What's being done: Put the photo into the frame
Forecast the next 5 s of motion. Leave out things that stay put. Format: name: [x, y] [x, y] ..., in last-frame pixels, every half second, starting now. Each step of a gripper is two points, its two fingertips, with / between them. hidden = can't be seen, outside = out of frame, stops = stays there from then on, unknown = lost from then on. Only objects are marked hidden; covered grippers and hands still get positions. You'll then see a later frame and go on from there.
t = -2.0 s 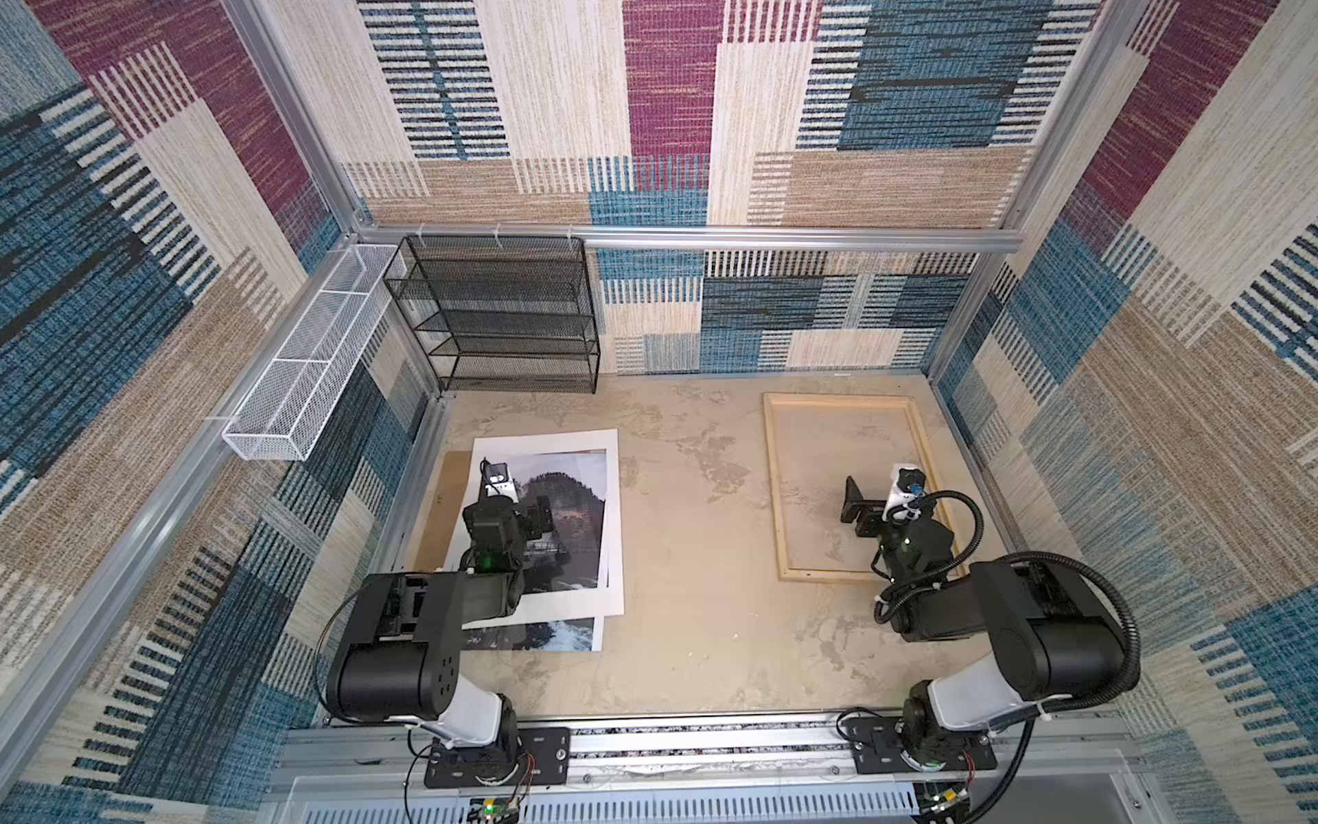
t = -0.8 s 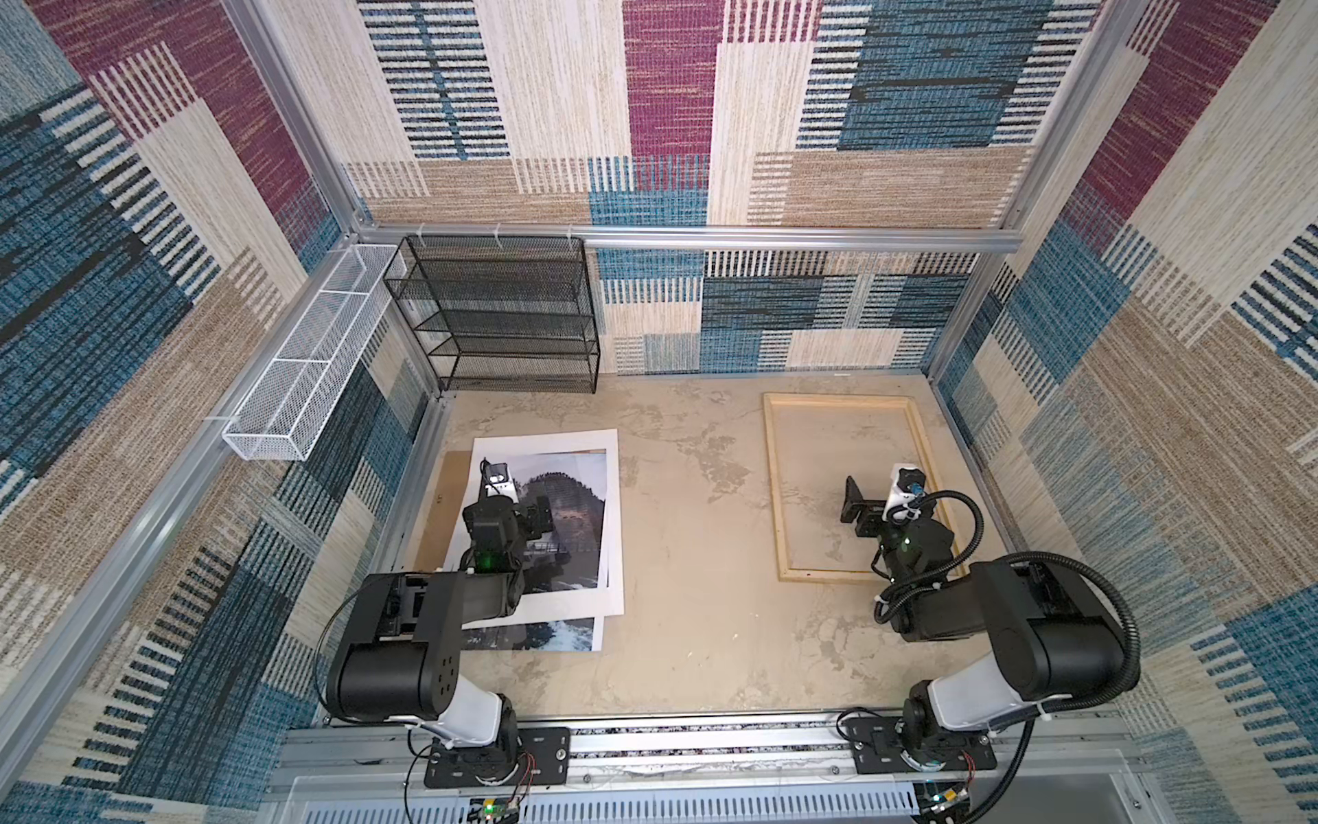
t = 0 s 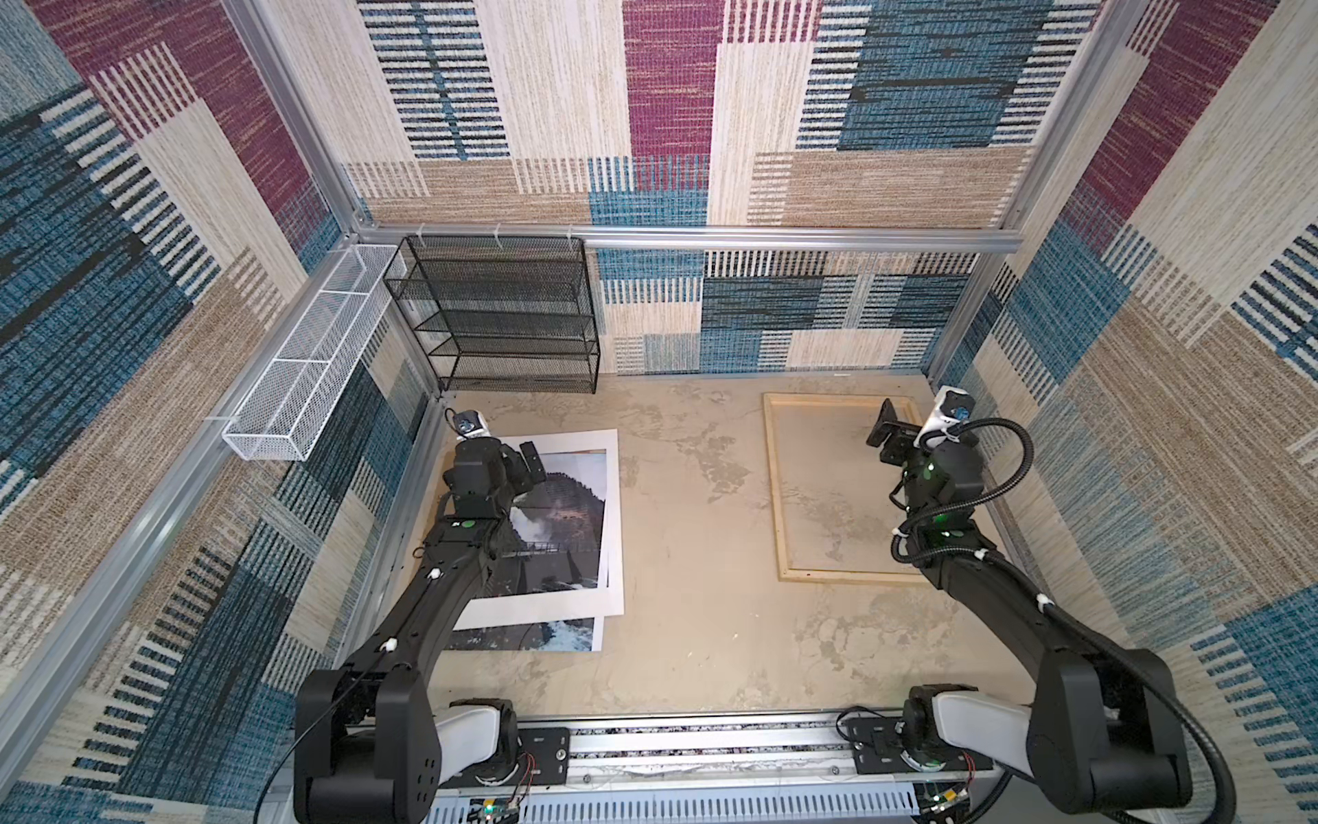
robot's left gripper: [473, 465]/[526, 447] [478, 525]/[524, 496] [498, 599]/[540, 568] [501, 601]/[542, 572] [506, 599]/[547, 570] [509, 608]/[550, 580] [520, 618]/[560, 590] stops
robot's right gripper: [888, 402]/[945, 416] [780, 402]/[818, 402] [655, 541]/[677, 541] [627, 595]/[646, 603] [620, 610]/[641, 622] [599, 614]/[619, 625] [598, 618]/[613, 628] [604, 623]/[613, 629] [598, 618]/[607, 622] [593, 614]/[599, 617] [590, 614]/[595, 615]

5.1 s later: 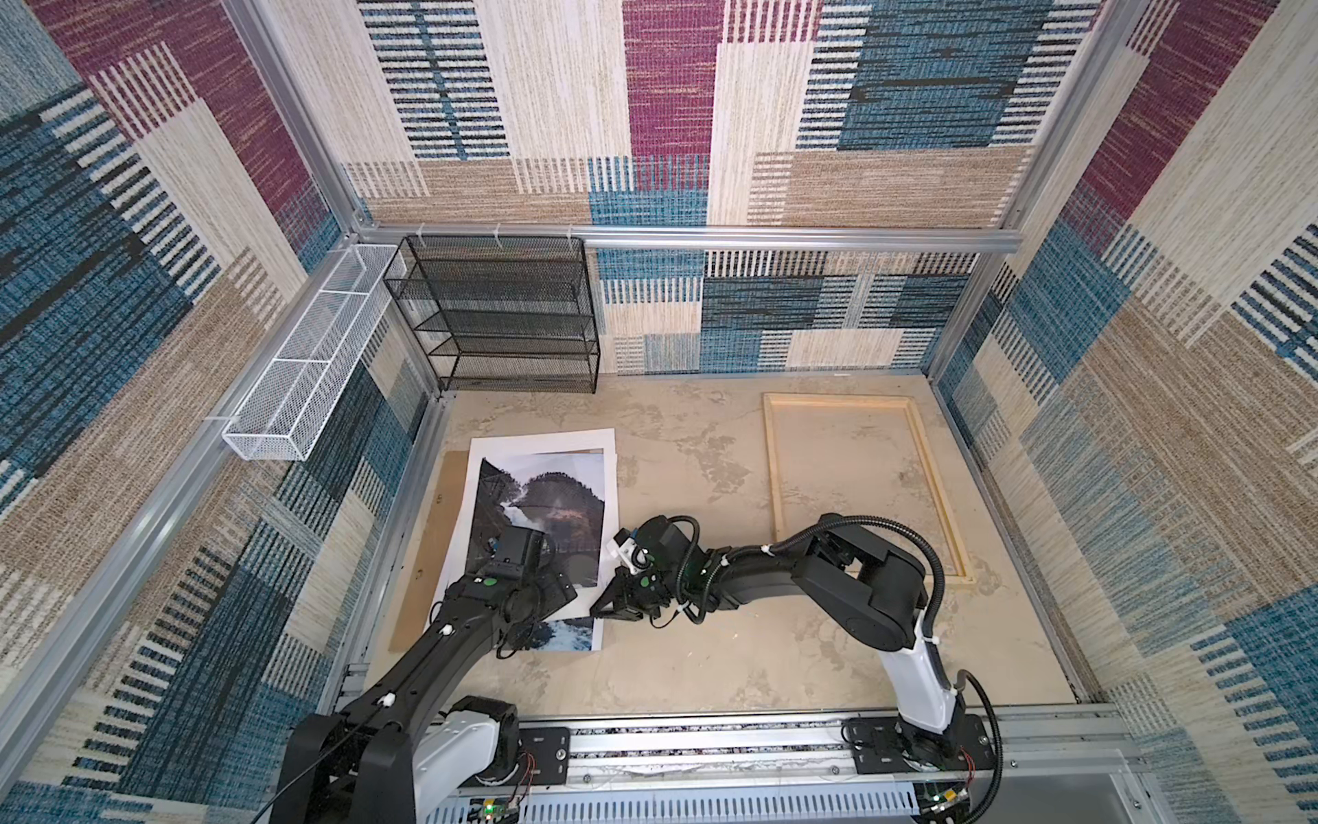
clear plastic sheet: [533, 523] [532, 519] [541, 513] [560, 505] [595, 496] [646, 489] [688, 485] [718, 485] [746, 486] stops
robot's left gripper: [527, 615]/[566, 589] [521, 598]/[561, 570] [488, 584]/[534, 553] [473, 572]/[521, 540] [475, 565]/[524, 532] [521, 551]/[564, 520] [587, 522]/[625, 498] [633, 497]/[669, 477] [662, 495]/[696, 477] [677, 500]/[711, 485] [679, 500]/[713, 488]
robot's right gripper: [591, 614]/[593, 614] [586, 607]/[587, 607] [588, 587]/[588, 587] [618, 570]/[618, 570] [662, 525]/[663, 525] [719, 514]/[719, 514] [763, 498]/[763, 498] [811, 470]/[811, 470] [824, 481]/[825, 481] [824, 495]/[828, 497] [816, 507]/[823, 511]

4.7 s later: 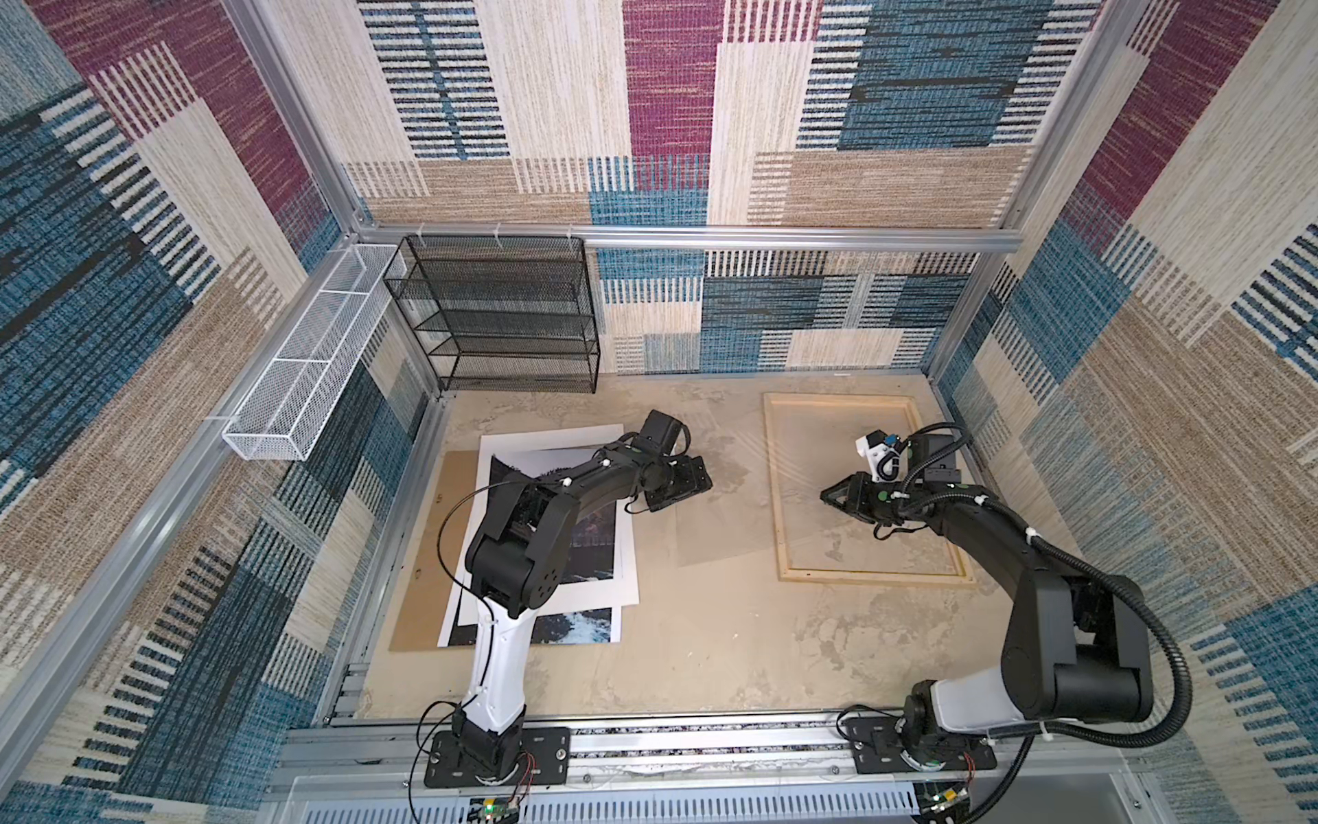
clear plastic sheet: [750, 490] [752, 496] [754, 495] [757, 493] [757, 490] [757, 487] [764, 470] [809, 413] [854, 355] [864, 352] [845, 375]
wooden picture frame: [855, 486] [855, 486] [855, 486] [855, 486] [855, 486] [855, 486] [855, 486] [855, 486] [855, 486] [849, 488] [808, 490]
robot's left gripper: [677, 500]/[711, 486] [680, 499]/[714, 488] [681, 501]/[715, 491] [681, 501]/[715, 492] [681, 501]/[715, 491] [681, 501]/[715, 492] [686, 494]/[719, 486] [693, 499]/[729, 492] [737, 498]/[772, 497] [766, 491]/[783, 492] [731, 494]/[739, 494]
robot's right gripper: [820, 495]/[827, 499] [816, 518]/[825, 524] [817, 523]/[837, 536] [834, 493]/[857, 507] [820, 471]/[835, 480] [819, 470]/[822, 472] [831, 429]/[832, 429] [881, 346]/[882, 346] [923, 335]/[924, 335] [938, 358]/[938, 359] [922, 373]/[923, 373]

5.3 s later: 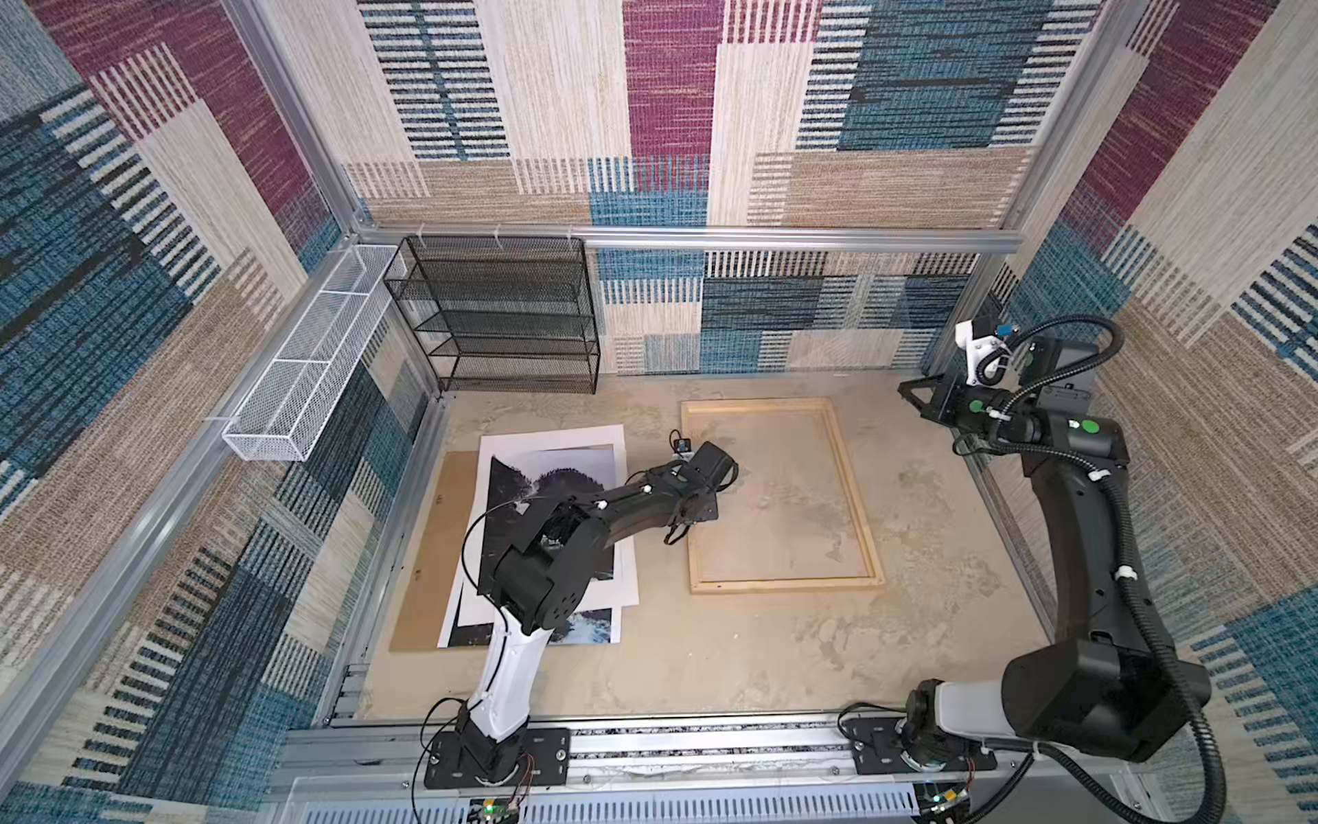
clear plastic sheet: [826, 393] [801, 420] [758, 453] [743, 472] [743, 474] [751, 481] [753, 486] stops
robot's left gripper: [685, 505]/[693, 504] [661, 502]/[689, 499] [622, 485]/[652, 480] [622, 501]/[650, 494] [634, 507]/[660, 499] [641, 505]/[666, 497] [650, 507]/[675, 500] [646, 505]/[671, 498] [645, 506]/[669, 500] [654, 505]/[675, 500] [661, 504]/[682, 499]
robot's right gripper: [901, 386]/[902, 386] [881, 406]/[881, 406] [824, 418]/[825, 419] [799, 440]/[799, 440] [795, 436]/[795, 437] [807, 446]/[807, 446] [809, 459]/[809, 460] [812, 465]/[812, 465] [818, 471]/[818, 471] stops

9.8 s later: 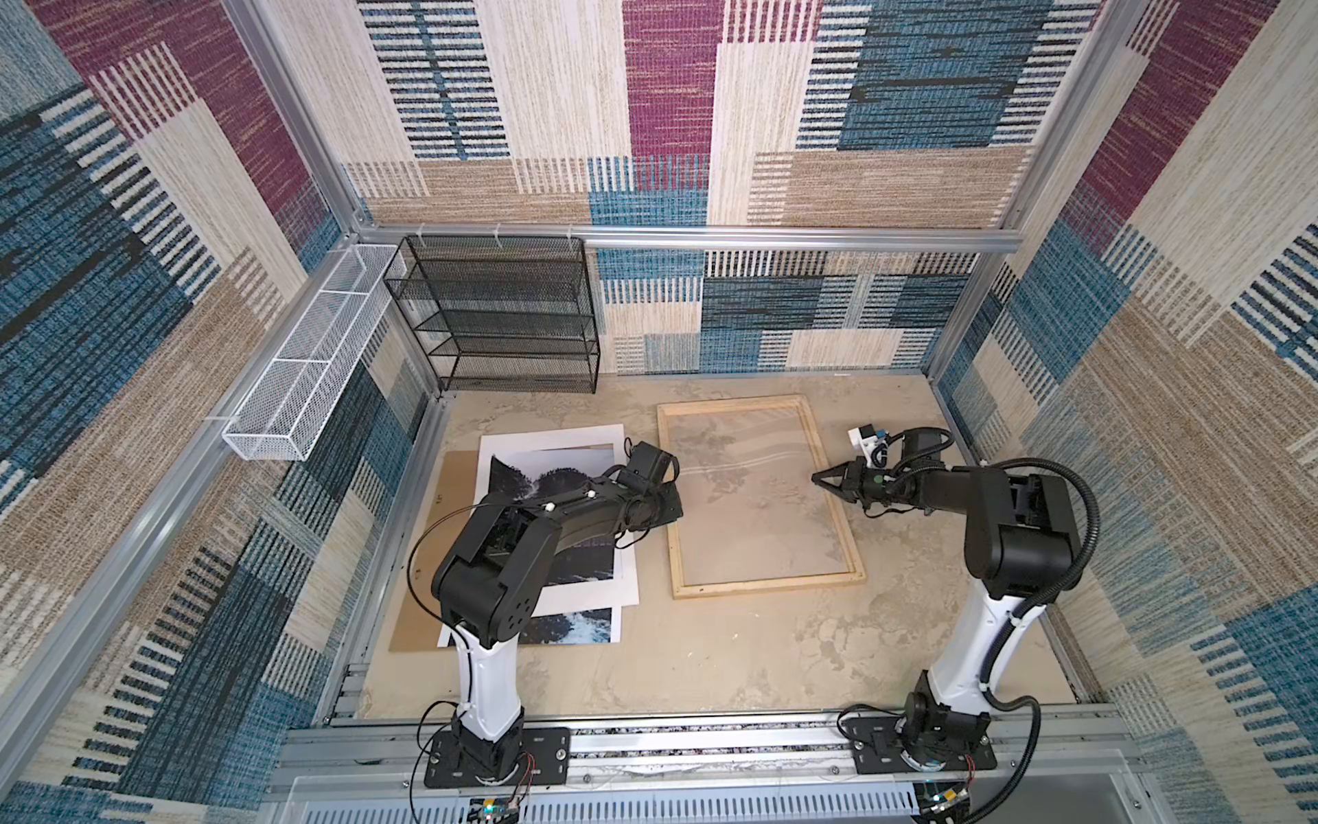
robot's left gripper: [667, 511]/[674, 508] [667, 511]/[674, 508] [655, 503]/[675, 497] [632, 491]/[654, 484] [633, 501]/[654, 494] [639, 505]/[659, 499] [645, 509]/[662, 503] [648, 507]/[664, 501] [653, 507]/[664, 504] stops
robot's right gripper: [812, 477]/[813, 478] [813, 471]/[813, 471] [817, 460]/[817, 460] [821, 439]/[821, 439] [797, 433]/[797, 433] [791, 450]/[791, 451] [803, 466]/[803, 466] [806, 475]/[806, 475] stops

